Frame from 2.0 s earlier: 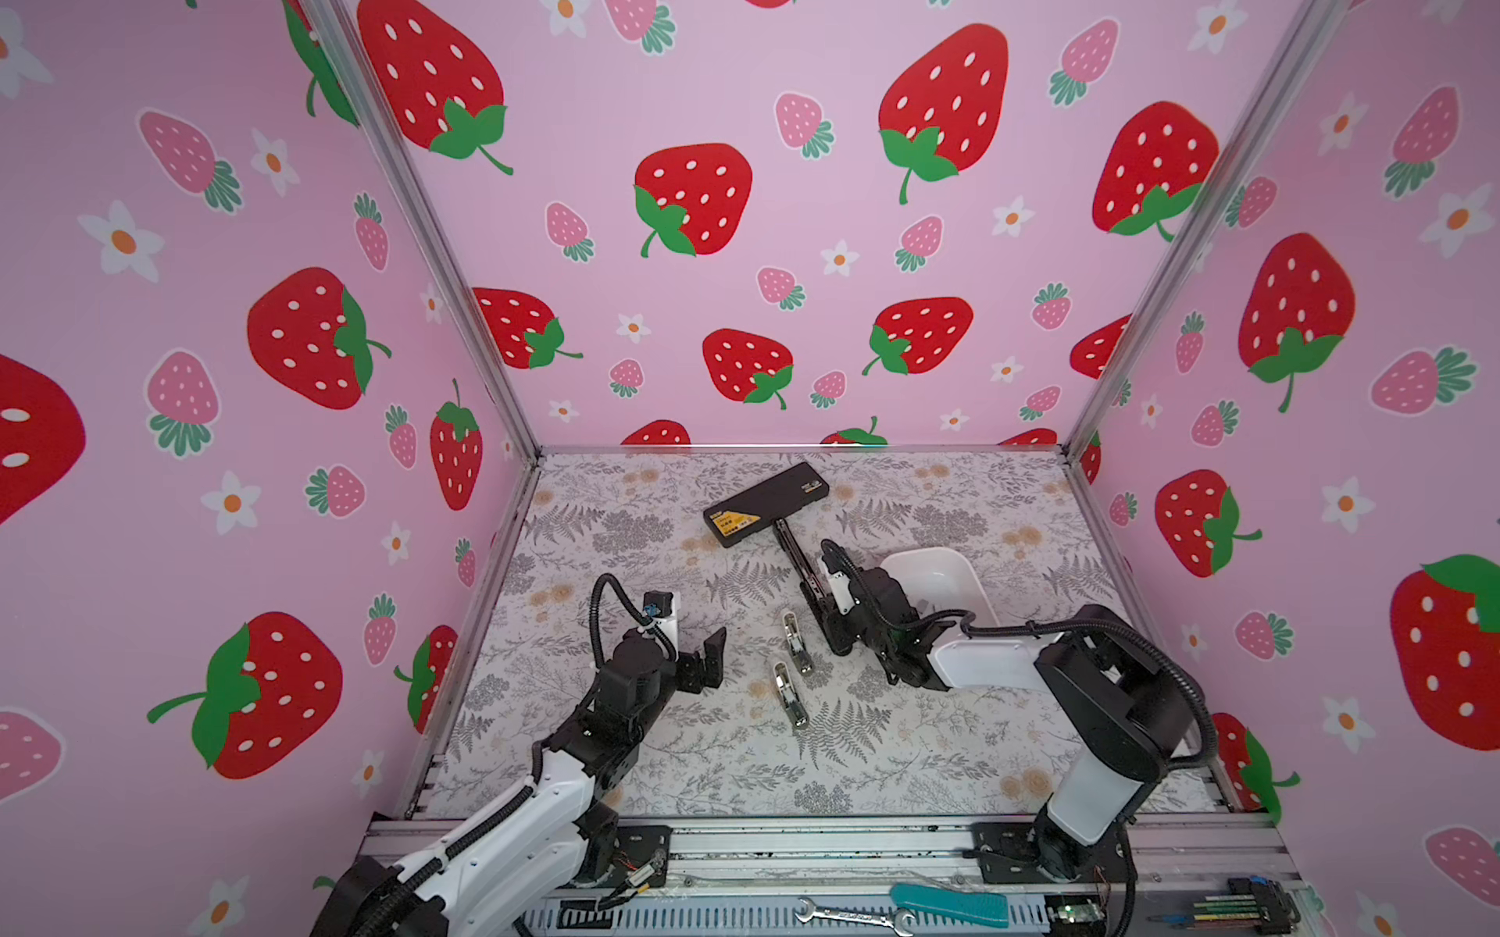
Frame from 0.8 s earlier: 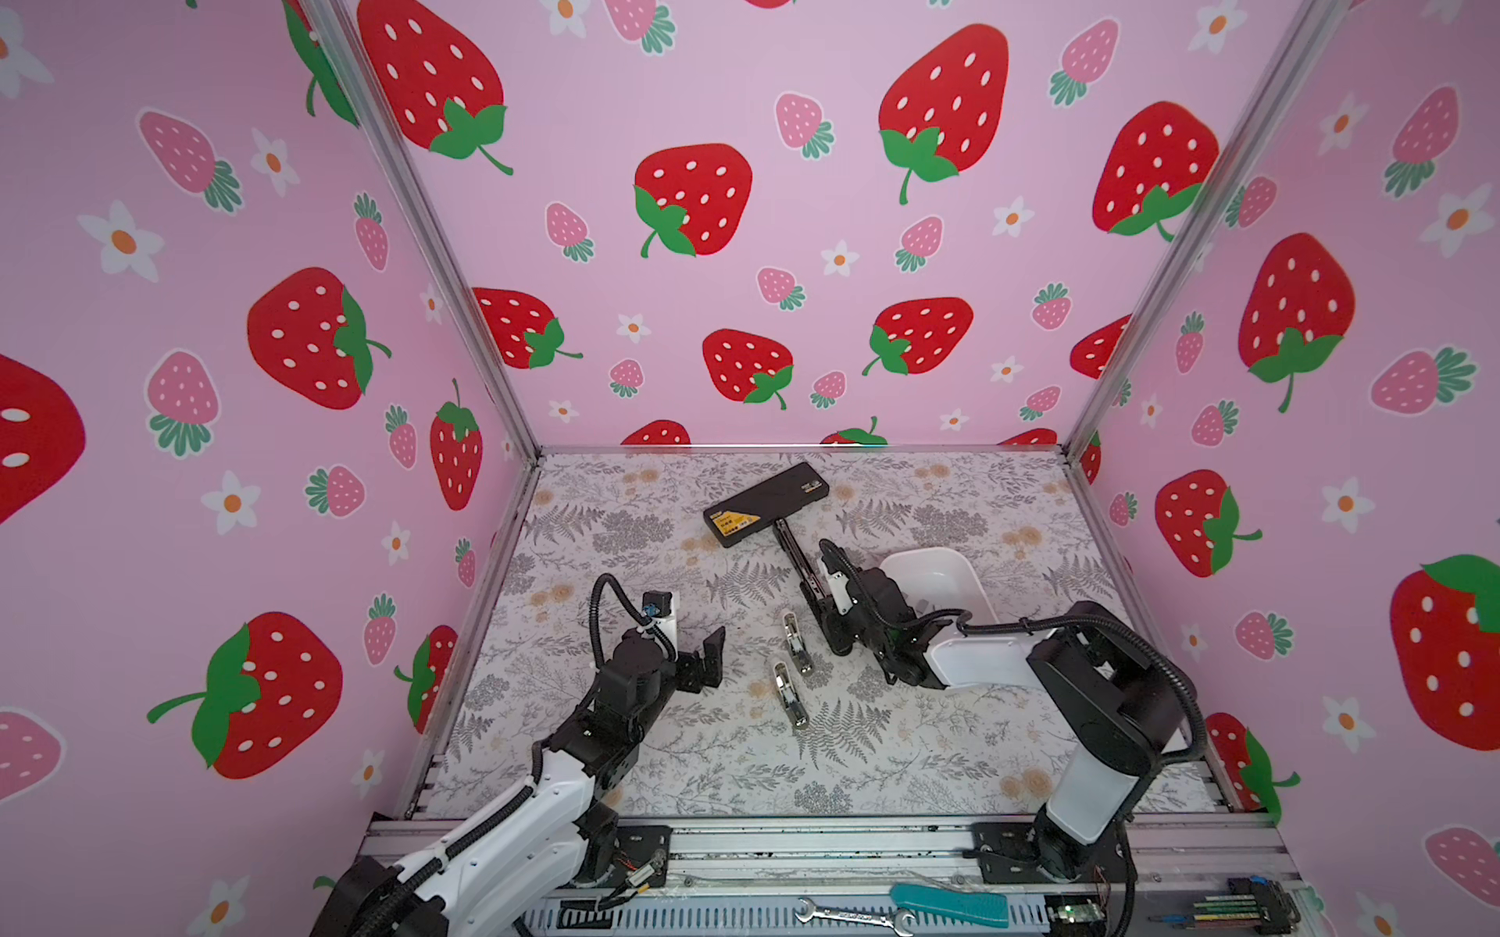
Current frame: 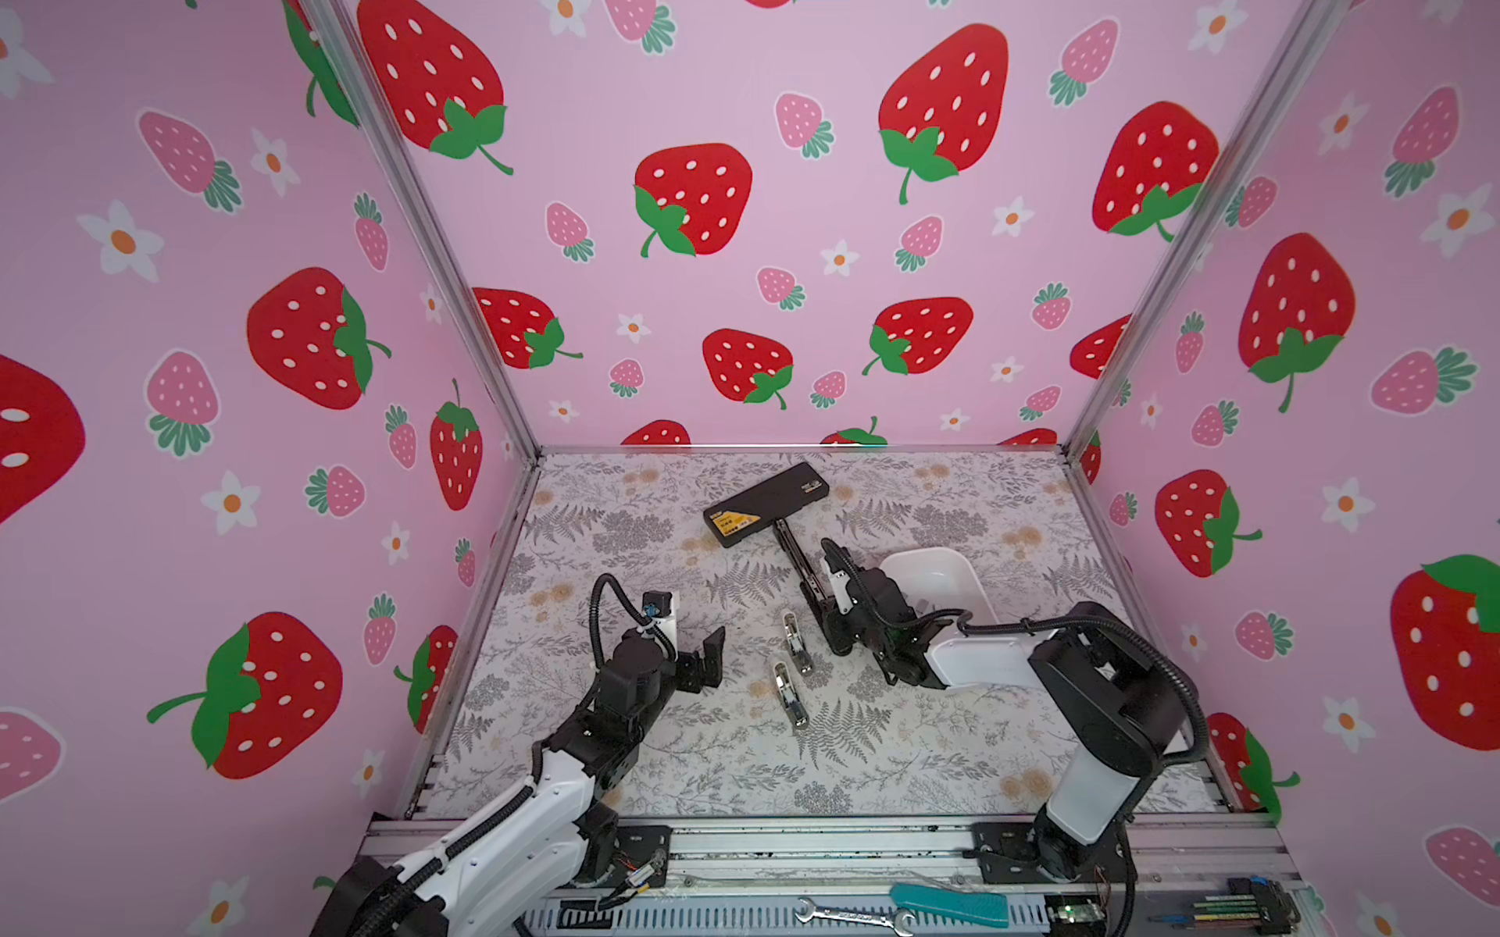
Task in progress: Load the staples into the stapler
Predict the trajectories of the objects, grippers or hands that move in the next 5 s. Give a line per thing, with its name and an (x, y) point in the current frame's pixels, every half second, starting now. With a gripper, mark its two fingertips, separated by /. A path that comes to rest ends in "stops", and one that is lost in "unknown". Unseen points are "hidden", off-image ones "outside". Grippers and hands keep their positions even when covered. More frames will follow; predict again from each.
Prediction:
left gripper: (722, 628)/(727, 635) (720, 625)/(724, 635) (720, 625)/(724, 635) (720, 625)/(724, 635) (720, 625)/(724, 635) (720, 625)/(724, 634) (720, 622)/(725, 629) (723, 601)/(728, 608) (716, 572)/(721, 579) (715, 554)/(719, 561) (720, 553)/(725, 560)
right gripper: (820, 609)/(825, 604) (820, 607)/(825, 602) (823, 604)/(827, 600) (823, 604)/(828, 599) (825, 602)/(830, 598) (827, 604)/(832, 599) (837, 601)/(842, 596) (855, 592)/(860, 587) (886, 578)/(892, 572) (906, 574)/(913, 567) (911, 586)/(918, 580)

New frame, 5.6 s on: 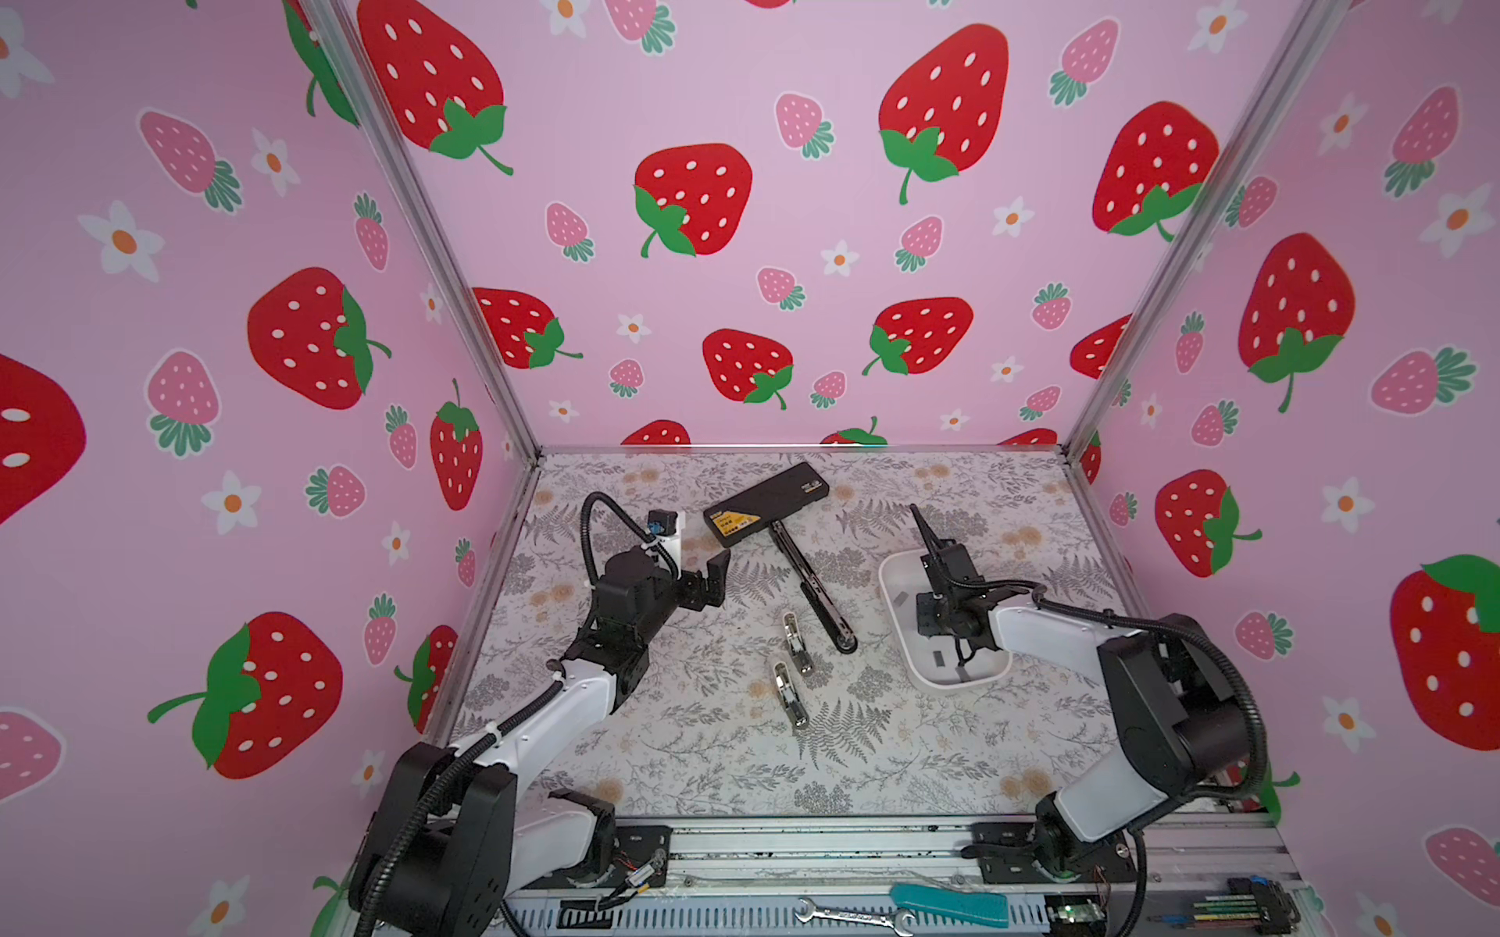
left gripper: (727, 550)/(731, 558) (726, 550)/(730, 558) (725, 550)/(729, 558) (724, 555)/(729, 562) (731, 567)/(736, 574) (715, 593)/(720, 600) (729, 602)/(734, 609) stops
right gripper: (916, 600)/(923, 595) (915, 599)/(921, 594) (914, 598)/(920, 593) (914, 597)/(919, 593) (942, 583)/(947, 579) (912, 586)/(916, 581) (850, 605)/(855, 600) (837, 614)/(841, 609) (811, 632)/(816, 628) (804, 642)/(809, 637) (796, 642)/(801, 637)

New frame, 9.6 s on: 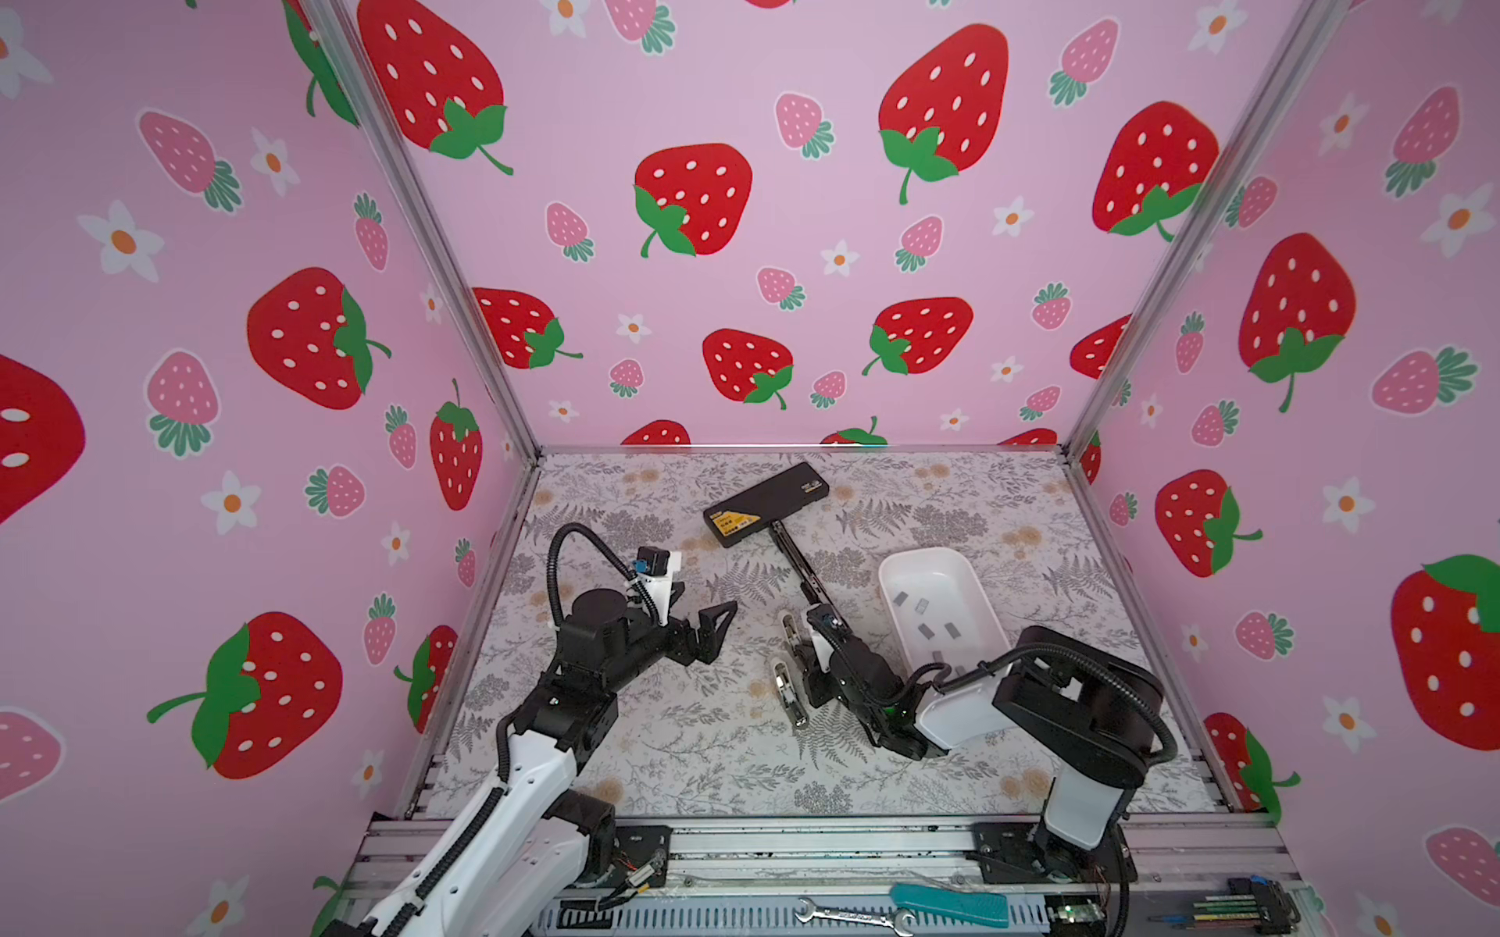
right gripper: (792, 647)/(797, 642) (797, 651)/(802, 647) (799, 654)/(804, 649) (802, 649)/(806, 644) (792, 644)/(797, 639) (794, 649)/(799, 644) (803, 651)/(808, 646) (861, 605)/(866, 600) (923, 600)/(930, 595) stops

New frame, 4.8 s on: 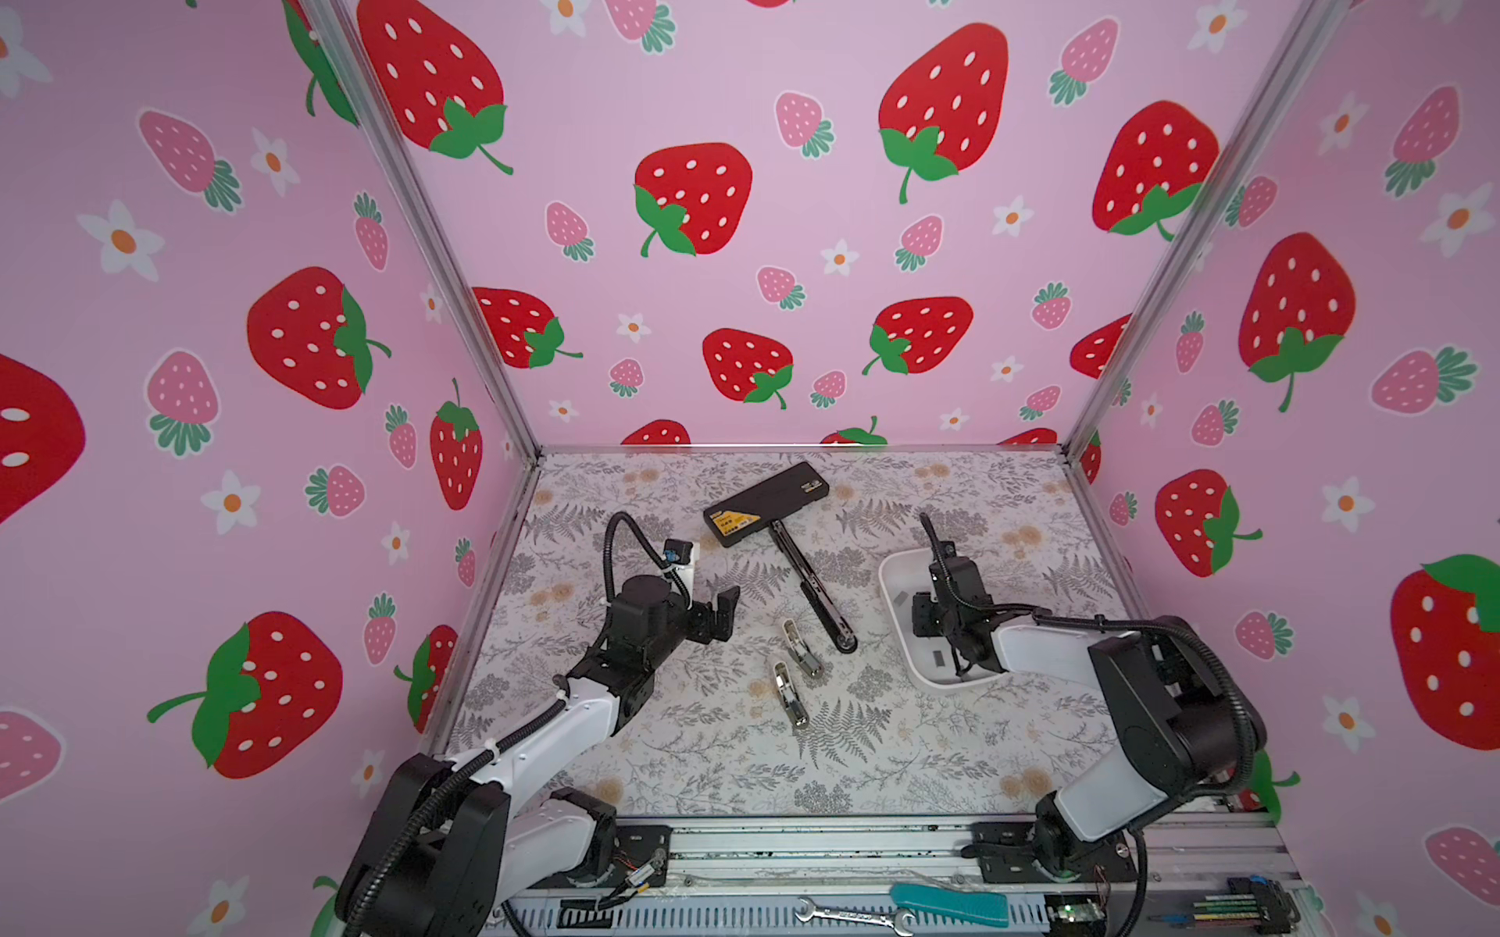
left gripper: (738, 586)/(741, 593) (741, 586)/(743, 593) (741, 586)/(743, 593) (738, 586)/(741, 593) (738, 588)/(741, 595) (738, 588)/(741, 595) (740, 590)/(744, 597) (736, 604)/(739, 611) (717, 628)/(720, 635) (698, 672)/(703, 682) (722, 691)/(727, 698)
right gripper: (914, 600)/(921, 595) (909, 595)/(916, 590) (911, 597)/(916, 592) (905, 595)/(910, 590) (903, 593)/(907, 588) (902, 593)/(907, 588) (908, 604)/(913, 599) (916, 604)/(920, 599) (884, 618)/(888, 614) (809, 665)/(813, 661) (795, 689)/(799, 684)

